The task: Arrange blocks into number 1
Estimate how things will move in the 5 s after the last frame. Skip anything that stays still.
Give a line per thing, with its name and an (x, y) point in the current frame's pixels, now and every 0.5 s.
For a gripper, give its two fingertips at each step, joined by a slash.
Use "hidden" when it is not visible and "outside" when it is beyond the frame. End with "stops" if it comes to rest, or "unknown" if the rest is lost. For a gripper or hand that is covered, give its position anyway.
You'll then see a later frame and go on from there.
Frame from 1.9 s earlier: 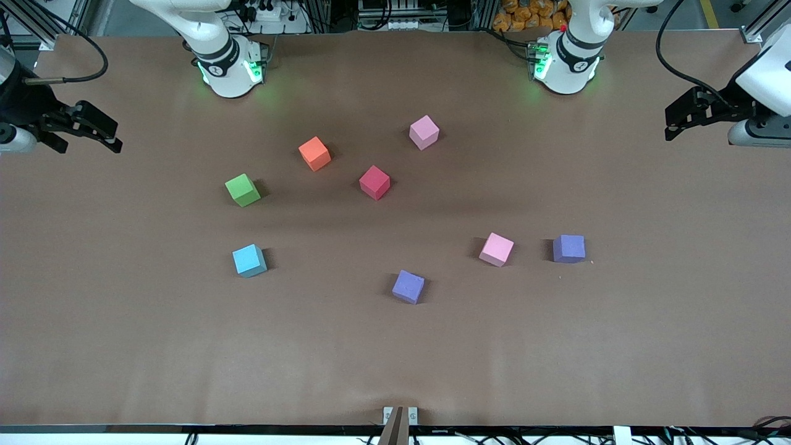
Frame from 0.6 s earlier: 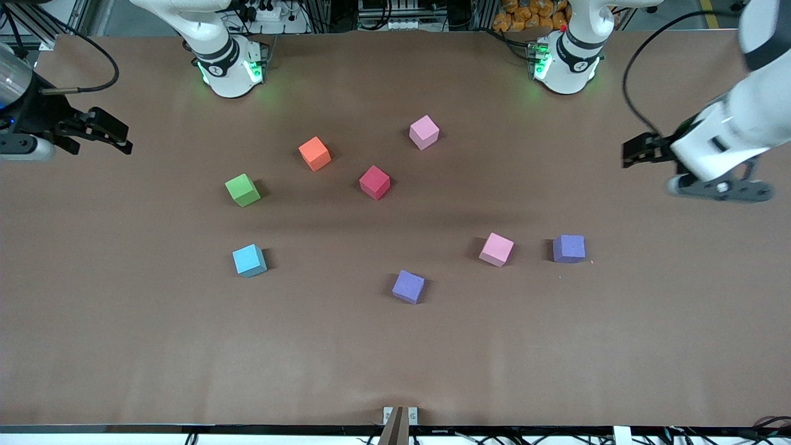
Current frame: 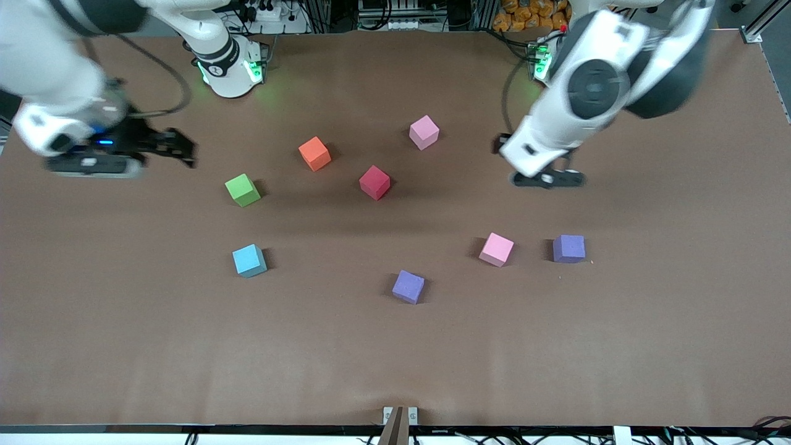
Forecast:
red cube: (374, 183) (374, 183) (374, 183) (374, 183) (374, 183) (374, 183) (376, 183) (375, 183) (343, 187) (323, 191) (316, 192)
light pink cube: (424, 132) (424, 132) (424, 132) (424, 132) (424, 132) hidden hidden hidden hidden hidden (400, 133)
robot's left gripper: (505, 155)/(547, 155) (435, 143)/(469, 136) (417, 155)/(446, 140) (417, 154)/(443, 137) (416, 142)/(442, 126) (408, 136)/(432, 117) (412, 137)/(435, 118) (413, 139)/(436, 120) (415, 139)/(436, 121) (418, 139)/(433, 128) (390, 141)/(408, 136)
robot's right gripper: (145, 163)/(191, 164) (252, 154)/(291, 162) (312, 156)/(342, 173) (343, 163)/(370, 179) (351, 167)/(378, 182) (355, 174)/(381, 189) (364, 179)/(382, 189) (363, 179)/(380, 189) (328, 186)/(348, 195) (305, 189)/(327, 198) (302, 190)/(325, 195)

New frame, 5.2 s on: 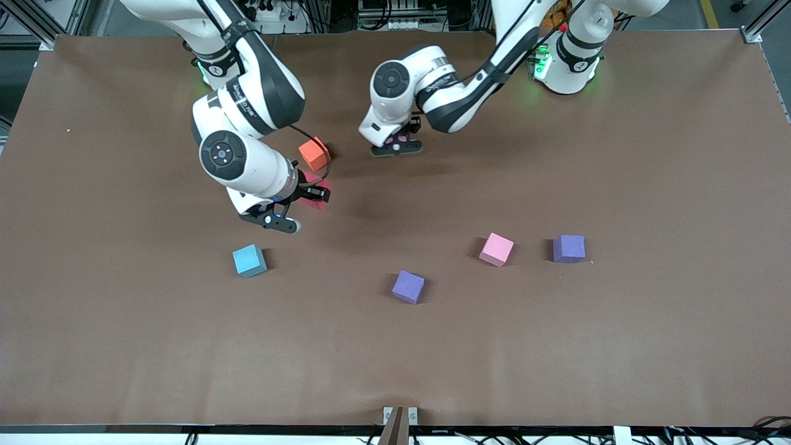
red cube: (314, 193) (308, 194) (308, 194) (308, 194) (308, 194) (309, 194) (311, 195) (331, 193) (357, 191) (375, 188) (382, 184)
light pink cube: (400, 133) (388, 147) (384, 146) (384, 150) stops
robot's left gripper: (383, 137)/(402, 135) (380, 143)/(398, 144) (376, 141)/(394, 143) (377, 150)/(395, 150) (375, 154)/(393, 154) (367, 154)/(396, 154) (366, 163)/(398, 159) (424, 220)/(457, 205) (477, 252)/(506, 231) (512, 261)/(536, 234) (553, 289)/(564, 256)
robot's right gripper: (299, 191)/(322, 197) (292, 194)/(314, 200) (292, 194)/(315, 200) (292, 193)/(315, 200) (292, 194)/(315, 200) (293, 195)/(315, 202) (295, 195)/(317, 201) (318, 188)/(341, 192) (350, 189)/(372, 191) (368, 188)/(389, 189) (371, 183)/(392, 184)

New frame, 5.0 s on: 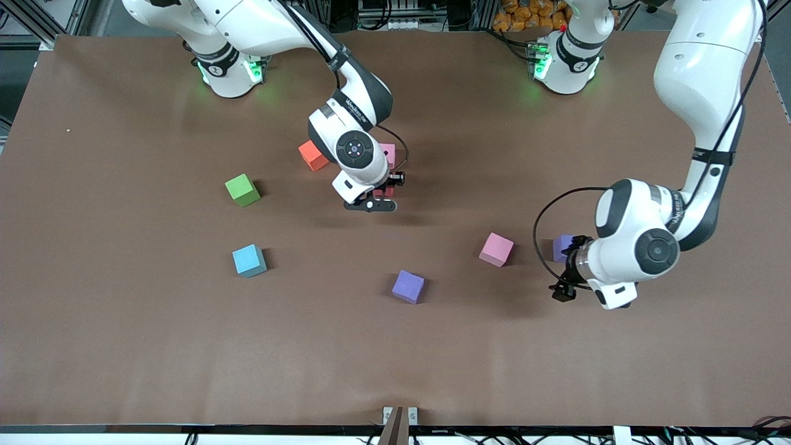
pink cube: (497, 250) (497, 250) hidden hidden (497, 250) (497, 250) hidden hidden hidden (475, 231) (425, 164)
robot's left gripper: (554, 289)/(565, 256) (507, 273)/(529, 247) (477, 252)/(512, 247) (479, 238)/(512, 251) (486, 236)/(518, 251) (484, 235)/(515, 250) (484, 241)/(515, 256) (487, 243)/(515, 256) (487, 246)/(509, 251) (452, 225)/(474, 226) (412, 168)/(434, 167)
robot's right gripper: (371, 183)/(392, 184) (370, 178)/(390, 180) (371, 177)/(392, 178) (364, 178)/(396, 178) (353, 188)/(386, 190) (309, 179)/(345, 178) (288, 157)/(321, 148) (302, 155)/(330, 143) (302, 152)/(329, 140) (302, 156)/(328, 143) (303, 156)/(323, 146)

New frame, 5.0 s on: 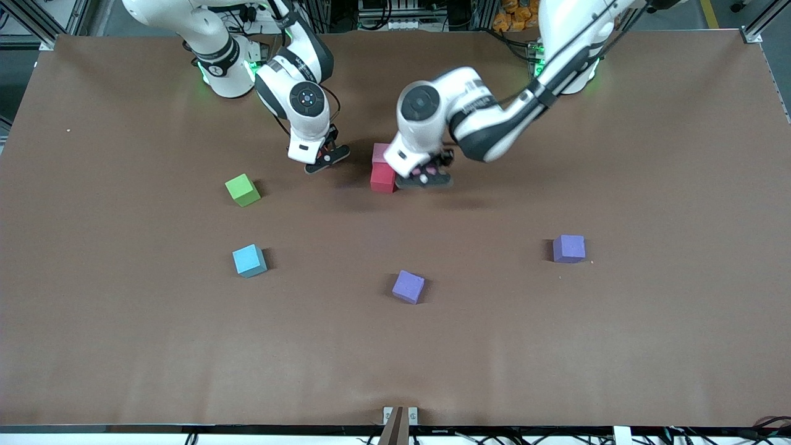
pink cube: (426, 166) (394, 131) (391, 132) (388, 133) (388, 138) stops
orange cube: hidden hidden hidden (291, 178) (293, 182) (300, 189) (315, 192) (324, 196) (338, 198) (352, 200) (363, 202)
robot's left gripper: (413, 170)/(436, 170) (383, 124)/(405, 126) (374, 111)/(395, 114) (378, 126)/(398, 128) (379, 135)/(399, 136) (377, 135)/(397, 136) (373, 139)/(395, 139) (366, 140)/(396, 141) (381, 156)/(415, 154) (473, 229)/(509, 224) (535, 250)/(572, 245)
robot's right gripper: (303, 156)/(323, 146) (303, 157)/(318, 150) (289, 168)/(306, 161) (280, 183)/(298, 176) (281, 185)/(299, 178) (285, 188)/(304, 181) (302, 192)/(321, 187) (306, 195)/(326, 191) (307, 196)/(327, 192) (319, 198)/(338, 196) (359, 196)/(378, 196)

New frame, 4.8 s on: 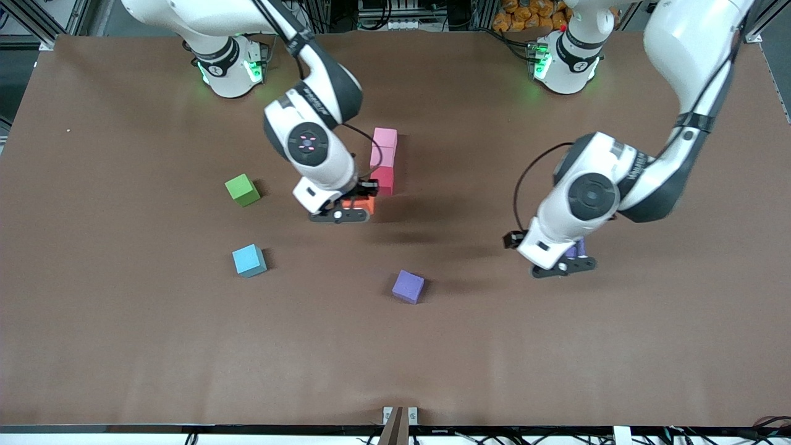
orange cube: (360, 201) (366, 202) (373, 202) (378, 204) stops
purple cube: (569, 248) (569, 248) (569, 248) (569, 248) (569, 248) (571, 248) (554, 238) (536, 227) (494, 196) (433, 149) hidden
robot's left gripper: (512, 246)/(549, 239) (551, 252)/(587, 246) (560, 255)/(595, 250) (555, 252)/(589, 248) (554, 253)/(588, 250) (561, 253)/(585, 251) (561, 253)/(583, 252) (531, 239)/(551, 237) (491, 205)/(511, 202) (423, 148)/(442, 145) (381, 106)/(399, 104)
robot's right gripper: (345, 197)/(364, 197) (364, 197)/(383, 197) (366, 199)/(384, 200) (367, 199)/(385, 200) (373, 195)/(391, 196) (374, 194)/(392, 195) (372, 196)/(390, 196) (364, 198)/(396, 200) (340, 210)/(374, 214) (275, 219)/(313, 226) (173, 200)/(217, 207)

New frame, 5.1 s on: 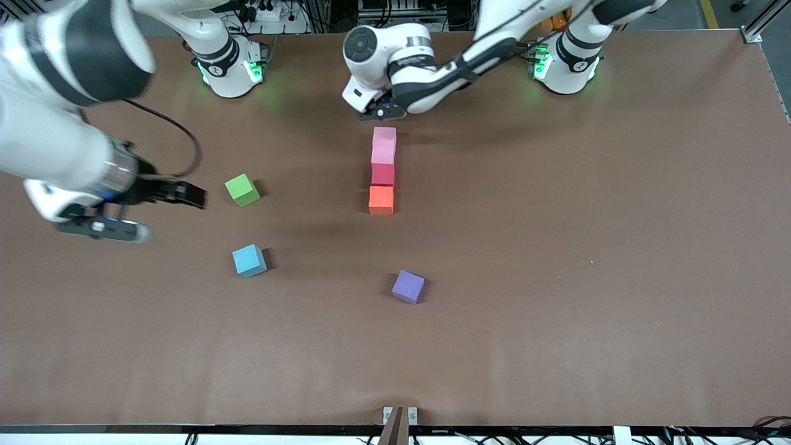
robot's left gripper: (379, 104)/(397, 102) (379, 107)/(395, 105) (377, 116)/(394, 114) (378, 121)/(395, 120) (377, 126)/(394, 125) (373, 128)/(398, 125) (369, 125)/(398, 121) (379, 143)/(412, 134) (440, 208)/(477, 196) (499, 243)/(540, 233) (545, 232)/(587, 223)
robot's right gripper: (158, 198)/(203, 204) (98, 189)/(147, 190) (19, 168)/(72, 169) (26, 156)/(78, 157) (41, 159)/(95, 159) (43, 168)/(97, 168) (44, 169)/(97, 168) (39, 172)/(93, 172) stops

